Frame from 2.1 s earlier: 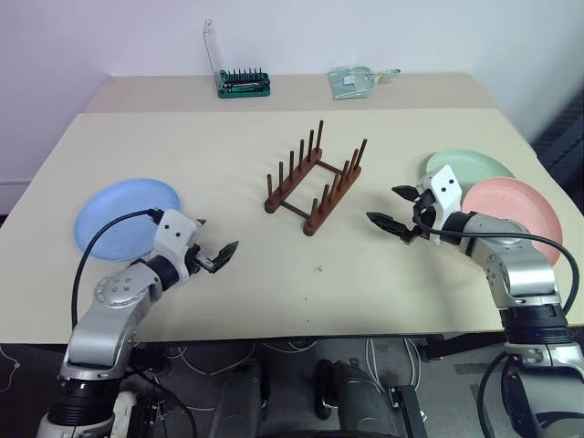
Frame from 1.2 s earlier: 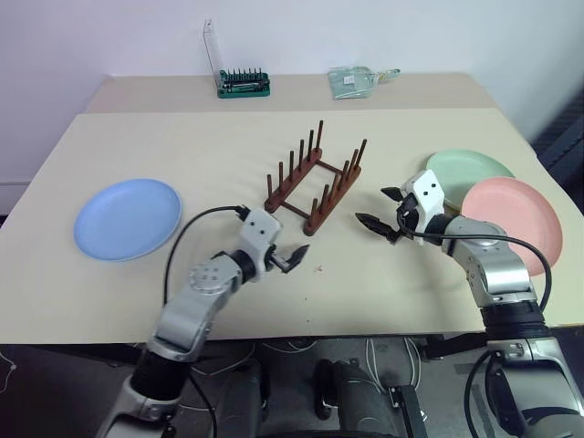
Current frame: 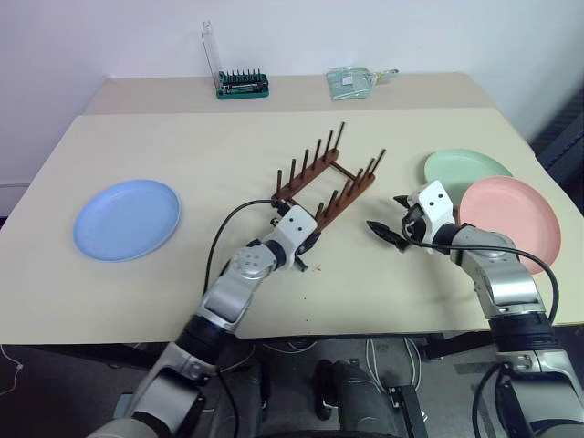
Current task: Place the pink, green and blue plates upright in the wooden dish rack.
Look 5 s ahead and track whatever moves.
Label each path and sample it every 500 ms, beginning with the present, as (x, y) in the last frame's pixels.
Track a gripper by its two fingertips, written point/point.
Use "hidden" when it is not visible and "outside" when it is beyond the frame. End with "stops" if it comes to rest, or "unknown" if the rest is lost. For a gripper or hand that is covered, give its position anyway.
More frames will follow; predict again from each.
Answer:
wooden dish rack: (327, 182) (344, 195) (356, 206) (357, 214) (356, 211) (352, 199) (349, 188) (347, 181) stops
pink plate: (511, 224) (511, 224) (511, 224) (511, 224) (511, 224) (511, 224) (511, 224) (511, 224) (511, 224) (514, 214) (495, 154)
left gripper: (308, 226)/(320, 233) (308, 229)/(315, 240) (308, 226)/(314, 245) (305, 229)/(309, 260) (291, 257)/(292, 263) (294, 241)/(297, 248) (298, 226)/(303, 232) (324, 235)/(331, 243) (368, 256)/(371, 265) (367, 257)/(370, 266) (360, 249)/(363, 258)
right gripper: (393, 197)/(366, 221) (397, 225)/(374, 253) (398, 246)/(378, 276) (400, 249)/(382, 273) (399, 255)/(396, 261) (396, 239)/(393, 245) (393, 224)/(390, 229) (428, 213)/(410, 227) (477, 230)/(452, 245) (480, 232)/(471, 240) (470, 182)/(460, 188)

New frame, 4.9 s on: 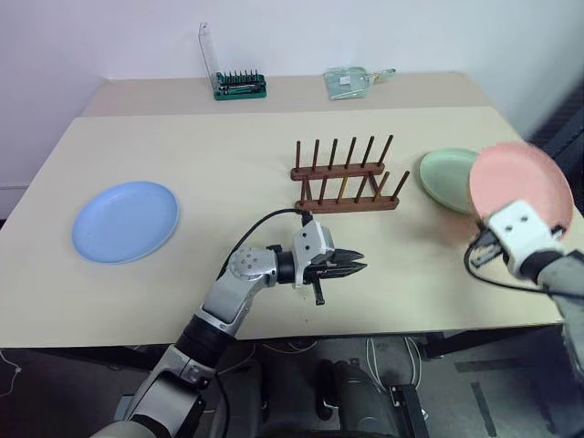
pink plate: (521, 192) (434, 87) (411, 106) (405, 133) (404, 146) (399, 144) stops
green plate: (471, 183) (471, 183) (471, 183) (471, 183) (471, 183) (472, 182) (497, 129) (474, 34) (370, 81) (371, 93) (364, 93)
left gripper: (364, 255)/(367, 265) (348, 234)/(352, 243) (337, 229)/(340, 236) (333, 226)/(337, 233) (336, 228)/(340, 235) (339, 232)/(343, 239) (337, 235)/(341, 242) (334, 235)/(339, 242) (331, 235)/(335, 242) (331, 235)/(335, 242) (326, 231)/(330, 238)
right gripper: (483, 219)/(478, 224) (437, 106)/(421, 112) (420, 104)/(412, 108) (436, 99)/(422, 102) (468, 125)/(443, 139) (464, 185)/(446, 206) (476, 148)/(468, 154) (461, 55)/(448, 61) (381, 75)/(373, 79) (379, 77)/(372, 80) (375, 65)/(368, 68)

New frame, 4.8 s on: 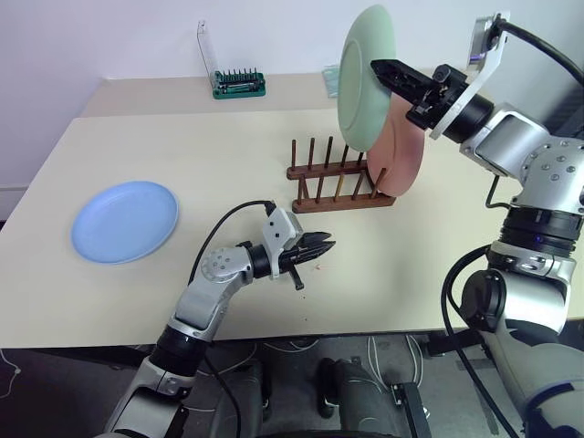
green plate: (367, 78) (360, 114) (355, 143) stops
blue plate: (128, 220) (128, 220) (128, 220) (128, 220) (128, 220) (128, 220) (185, 113) (224, 81) (246, 76) (252, 53) (273, 50)
left gripper: (331, 235)/(336, 242) (317, 225)/(322, 232) (306, 217)/(311, 224) (142, 189)/(164, 181) (92, 211)/(101, 220) (105, 244)/(104, 255) (138, 136)/(142, 141) (166, 97)/(171, 102) (185, 86)/(191, 89) (71, 82)/(91, 70) (157, 151)/(179, 151)
right gripper: (377, 59)/(370, 62) (372, 74)/(364, 77) (369, 81)/(360, 84) (311, 111)/(300, 145) (283, 132)/(274, 177) (280, 144)/(271, 187) (274, 126)/(268, 180) (261, 132)/(261, 165) (250, 143)/(255, 151) (249, 119)/(249, 127) (270, 71)/(265, 76)

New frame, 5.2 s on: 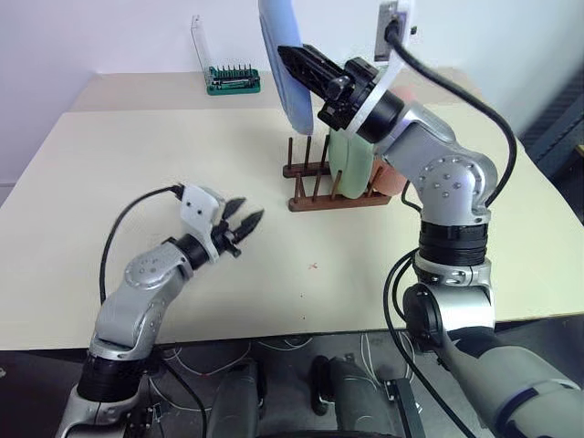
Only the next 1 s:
blue plate: (286, 55) (301, 109) (308, 138)
left gripper: (245, 198)/(264, 210) (265, 214)/(280, 227) (266, 212)/(281, 224)
right gripper: (285, 46)/(277, 48) (298, 82)/(293, 85) (306, 79)/(296, 83)

